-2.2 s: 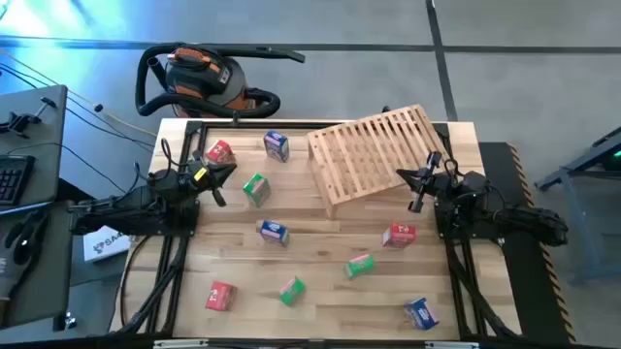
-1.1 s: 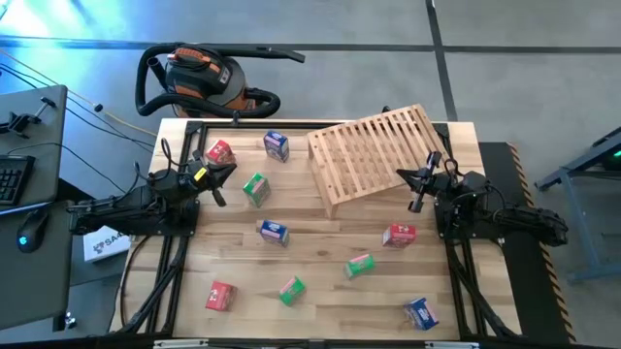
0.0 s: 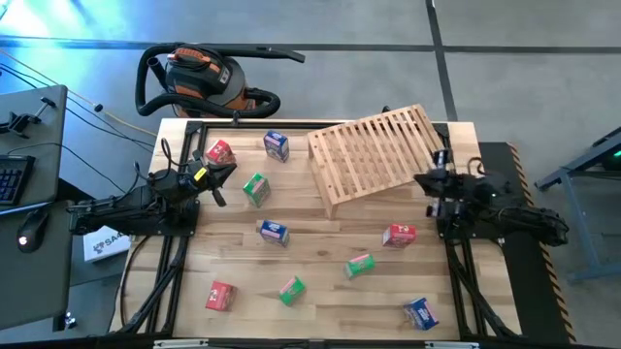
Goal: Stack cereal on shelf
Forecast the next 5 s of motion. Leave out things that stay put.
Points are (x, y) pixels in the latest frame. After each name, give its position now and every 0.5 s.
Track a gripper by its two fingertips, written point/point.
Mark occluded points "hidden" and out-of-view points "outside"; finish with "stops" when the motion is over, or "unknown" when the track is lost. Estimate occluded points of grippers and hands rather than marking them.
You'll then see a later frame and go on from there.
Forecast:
red cereal box: (399, 236) (399, 236) (399, 236) (399, 236) (399, 236) (399, 236) (399, 236) hidden hidden (378, 198) (374, 140)
robot's right gripper: (417, 176)/(417, 176) (442, 180)/(442, 180) (390, 173)/(390, 168) (403, 217)/(404, 202) (407, 236)/(410, 219) (402, 241)/(406, 224) (401, 242)/(404, 226) (399, 242)/(401, 231) (394, 245)/(396, 236) (388, 199)/(390, 189) (388, 128)/(390, 117)

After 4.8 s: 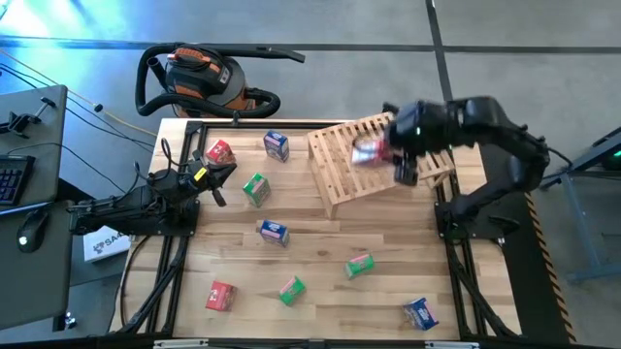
red cereal box: (371, 152) (380, 122) (379, 117) (376, 119) (379, 118) (381, 116) stops
robot's right gripper: (385, 154)/(387, 143) (386, 117)/(388, 107) (387, 117)/(389, 106) (380, 121)/(382, 111) (382, 120)/(385, 106) (381, 109)/(384, 94) (385, 123)/(385, 122) (378, 136)/(378, 136) (385, 127)/(385, 127) (383, 139)/(383, 139) (372, 208)/(372, 199)

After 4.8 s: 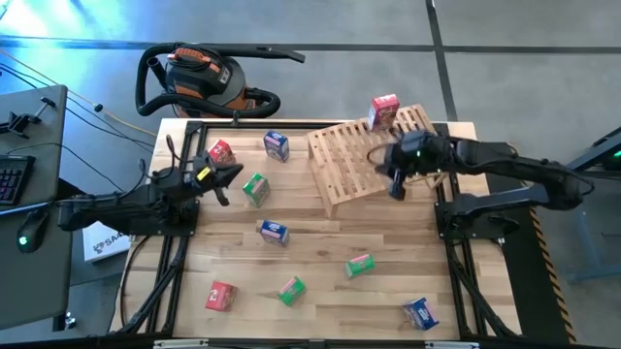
green cereal box: (360, 266) (360, 266) (360, 266) (359, 267) (350, 265) (343, 172) (349, 137) (348, 130) (350, 126) (352, 122) (352, 121)
robot's left gripper: (244, 166)/(244, 166) (249, 168)/(249, 168) (249, 168)/(249, 168) (249, 168)/(249, 168) (250, 169)/(250, 169) (252, 173)/(252, 173) (252, 174)/(252, 174) (252, 174)/(252, 174) (252, 174)/(252, 174) (257, 165)/(257, 166) (287, 138)/(287, 138)
robot's right gripper: (374, 176)/(375, 174) (368, 248)/(367, 230) (370, 271)/(368, 252) (365, 272)/(362, 257) (354, 264)/(351, 254) (352, 169)/(350, 159) (355, 141)/(354, 132) (356, 133)/(356, 124) (355, 131)/(356, 118) (352, 122)/(354, 108) (358, 115)/(359, 104)

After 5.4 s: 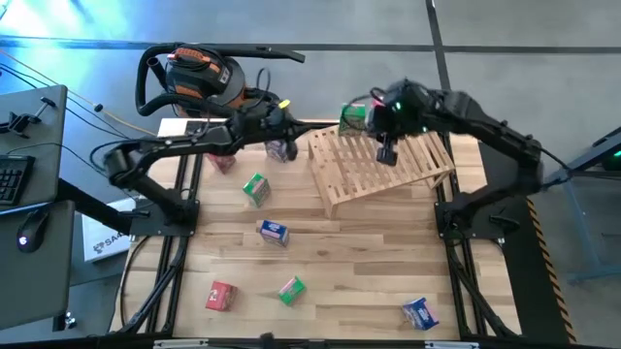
robot's left gripper: (314, 125)/(314, 125) (333, 118)/(333, 118) (338, 124)/(338, 124) (342, 127)/(342, 127) (342, 123)/(342, 123) (345, 120)/(345, 120) (332, 126)/(332, 126) (282, 132)/(282, 132) (268, 136)/(269, 143) (273, 130)/(273, 145) (274, 132)/(273, 146)
robot's right gripper: (368, 137)/(368, 136) (357, 139)/(357, 139) (358, 134)/(358, 134) (358, 134)/(358, 134) (357, 136)/(357, 136) (357, 136)/(357, 136) (356, 142)/(356, 142) (345, 170)/(345, 170) (347, 191)/(347, 191) (347, 194)/(347, 194) (347, 196)/(347, 196)

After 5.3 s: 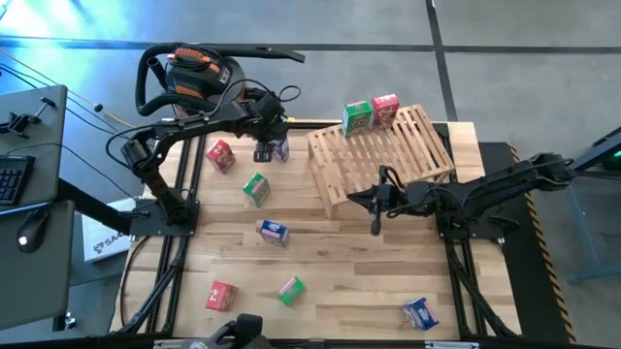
robot's left gripper: (273, 134)/(272, 146) (271, 131)/(272, 144) (270, 132)/(270, 144) (271, 126)/(272, 139) (272, 127)/(273, 141) (274, 124)/(276, 141) (272, 118)/(280, 133) (267, 113)/(275, 128) (279, 137)/(279, 153) (277, 135)/(276, 151) (274, 132)/(274, 147)

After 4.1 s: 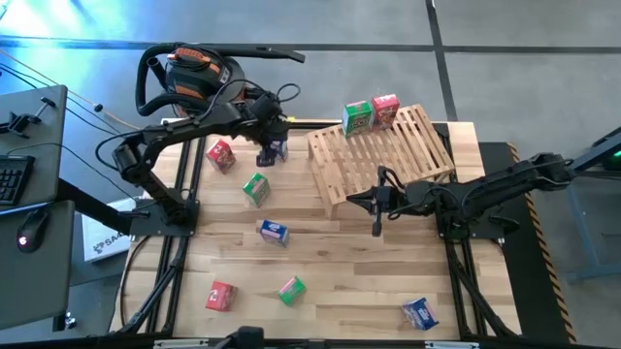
blue cereal box: (277, 146) (277, 146) (276, 149) (276, 159) (276, 161) (276, 163) (277, 151) (294, 127) (313, 128) (323, 133) (319, 135)
robot's left gripper: (278, 137)/(279, 153) (276, 133)/(275, 149) (272, 136)/(271, 151) (273, 141)/(272, 154) (273, 148)/(273, 156) (273, 150)/(272, 158) (269, 136)/(270, 144) (278, 109)/(282, 117) (308, 115)/(311, 123) (316, 115)/(319, 124) (321, 113)/(324, 127)

